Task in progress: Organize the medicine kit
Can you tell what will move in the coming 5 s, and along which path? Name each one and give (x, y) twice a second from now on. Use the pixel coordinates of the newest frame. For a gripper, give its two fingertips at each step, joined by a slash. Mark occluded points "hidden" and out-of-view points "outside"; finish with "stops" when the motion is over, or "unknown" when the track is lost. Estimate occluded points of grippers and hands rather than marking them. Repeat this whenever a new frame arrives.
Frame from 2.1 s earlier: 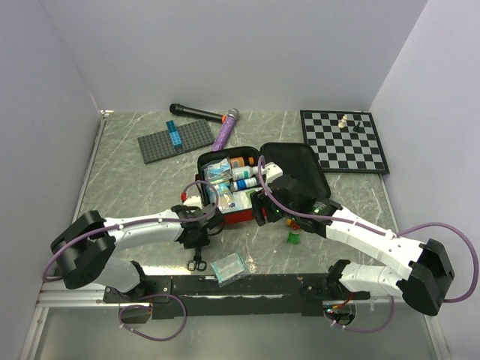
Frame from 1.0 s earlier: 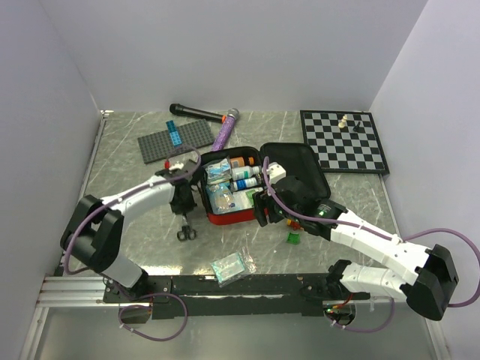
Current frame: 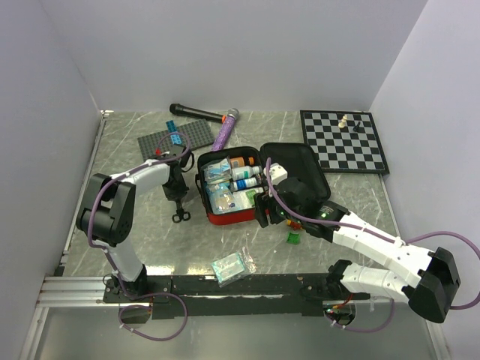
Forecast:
small black-handled scissors: (180, 209) (180, 209) (180, 210) (178, 211) (176, 208) (177, 189) (194, 175) (207, 180) (220, 185) (229, 188) (227, 189)
robot's left gripper: (175, 199)/(180, 198) (172, 200)/(180, 197) (174, 199)/(177, 198) (175, 199)/(177, 198) (174, 196)/(176, 195) (171, 177)/(173, 176) (200, 154)/(202, 153) (222, 169)/(224, 169) (223, 170)/(232, 167) (200, 171)/(224, 163) (192, 187)/(216, 181)
robot's right gripper: (254, 214)/(270, 206) (254, 215)/(270, 206) (254, 215)/(270, 206) (254, 215)/(270, 206) (254, 215)/(270, 206) (254, 215)/(270, 206) (256, 216)/(272, 207) (261, 215)/(278, 207) stops

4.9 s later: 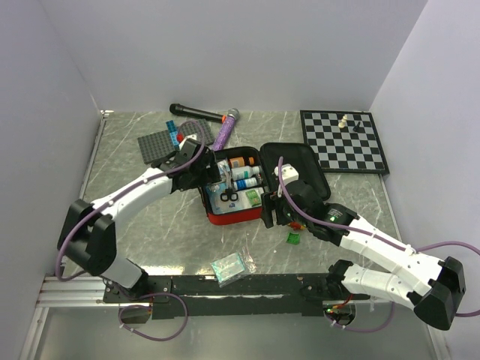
small black-handled scissors: (229, 188) (223, 189) (209, 193) (190, 199) (188, 199) (188, 200) (190, 200) (192, 199) stops
red first aid case: (260, 183) (257, 184) (242, 187) (222, 191) (221, 192) (221, 191) (222, 189) (225, 180) stops
robot's left gripper: (195, 185)/(218, 179) (186, 187)/(202, 182) (168, 194)/(183, 189) (147, 202)/(162, 195) (146, 203)/(165, 192) (151, 200)/(169, 188) (151, 203)/(169, 192) (152, 204)/(169, 194) (152, 203)/(170, 191) (154, 197)/(169, 189) (160, 193)/(170, 188)
robot's right gripper: (261, 214)/(280, 207) (262, 214)/(281, 207) (260, 213)/(280, 206) (258, 214)/(278, 207) (254, 212)/(272, 210) (238, 217)/(253, 221) (236, 207)/(251, 217) (243, 186)/(260, 191) (249, 170)/(270, 169) (257, 150)/(271, 149) (264, 154)/(266, 154)

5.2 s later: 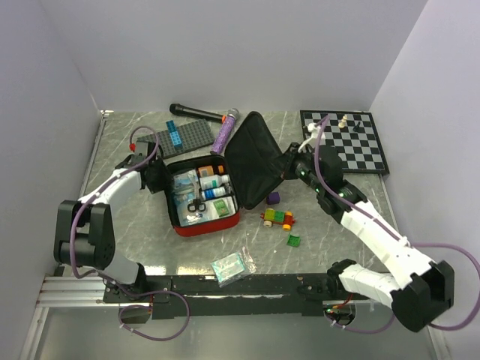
clear plastic packet with teal gauze: (232, 268) (232, 268) (232, 268) (232, 268) (232, 268) (231, 270) (227, 270) (225, 246) (230, 173) (255, 145) (259, 140)
robot's left gripper: (164, 188)/(173, 183) (163, 167)/(179, 157) (213, 225)/(237, 230) (220, 246)/(241, 257) (227, 251)/(244, 264) (238, 253)/(245, 260) (242, 258)/(242, 258) (233, 230)/(233, 230) (224, 152)/(224, 152) (256, 123)/(256, 123) (259, 122)/(259, 122)
robot's right gripper: (271, 160)/(273, 160) (280, 164)/(281, 164) (278, 169)/(284, 169) (275, 173)/(284, 172) (274, 174)/(283, 174) (274, 175)/(283, 174) (275, 176)/(284, 176) (272, 177)/(282, 176) (265, 178)/(279, 175) (257, 181)/(269, 175) (258, 181)/(270, 175)

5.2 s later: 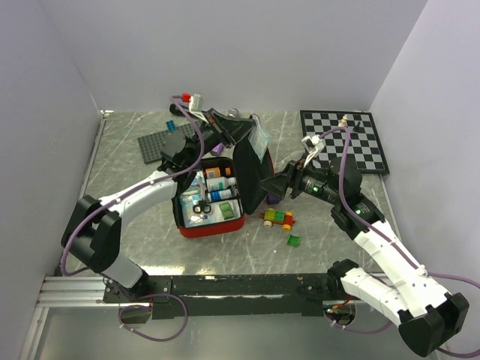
red first aid case: (222, 181) (222, 181) (222, 181) (223, 181) (217, 187) (212, 192) (208, 196) (207, 196) (206, 195) (204, 190) (203, 185)
clear plastic packet with teal gauze: (259, 139) (258, 146) (255, 155) (246, 168) hidden hidden hidden hidden hidden hidden hidden
robot's left gripper: (257, 121)/(257, 121) (260, 131)/(260, 131) (251, 134)/(258, 138) (177, 122)/(198, 116) (133, 158)/(154, 142) (164, 170)/(182, 158) (181, 198)/(196, 191) (210, 225)/(213, 225) (210, 233)/(211, 233) (187, 222)/(191, 221) (181, 224)/(188, 221)
robot's right gripper: (259, 182)/(270, 176) (259, 183)/(271, 177) (259, 183)/(270, 177) (256, 178)/(269, 175) (230, 194)/(244, 185) (240, 200)/(257, 199) (222, 152)/(238, 153) (216, 161)/(229, 161) (224, 170)/(234, 171) (228, 175)/(240, 175) (214, 137)/(228, 137)

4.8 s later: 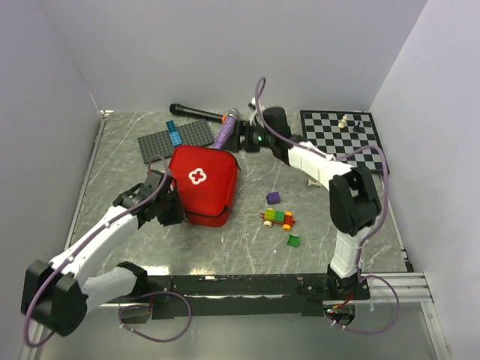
robot's left gripper: (182, 221)/(188, 218) (181, 228)/(188, 225) (170, 227)/(178, 224) (157, 210)/(166, 209) (142, 194)/(153, 185) (162, 188)/(173, 178) (149, 181)/(161, 170) (191, 181)/(203, 173) (201, 191)/(212, 184) (201, 192)/(212, 186) (202, 193)/(212, 188)
robot's right gripper: (222, 148)/(236, 148) (217, 157)/(230, 158) (227, 173)/(239, 172) (230, 199)/(244, 195) (232, 193)/(248, 190) (228, 196)/(242, 196) (237, 200)/(254, 196) (232, 221)/(249, 213) (230, 220)/(244, 215) (236, 213)/(241, 212) (241, 213)/(243, 212)

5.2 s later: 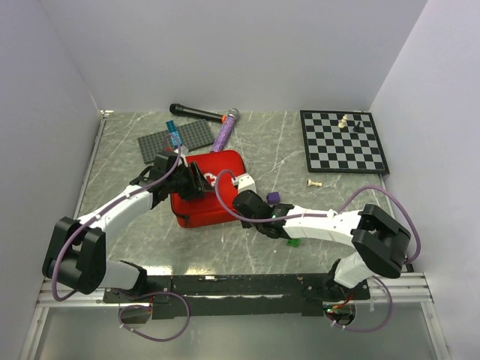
red first aid case: (209, 188) (210, 190) (211, 191) (210, 191) (212, 187) (215, 183) (216, 184) (216, 187) (217, 189) (219, 190) (221, 189)
robot's left gripper: (203, 194)/(213, 190) (185, 192)/(202, 184) (167, 228)/(185, 213) (172, 210)/(177, 206) (173, 199)/(173, 198) (175, 193)/(175, 193) (171, 186)/(172, 186) (150, 183)/(166, 170) (182, 212)/(200, 199) (190, 203)/(193, 201) (190, 195)/(190, 195)
robot's right gripper: (243, 214)/(245, 213) (243, 217)/(245, 217) (241, 221)/(242, 220) (236, 225)/(238, 224) (236, 224)/(237, 223) (241, 218)/(243, 217) (244, 214)/(244, 214) (237, 224)/(237, 224) (222, 236)/(222, 236) (229, 231)/(229, 231) (258, 210)/(258, 210)

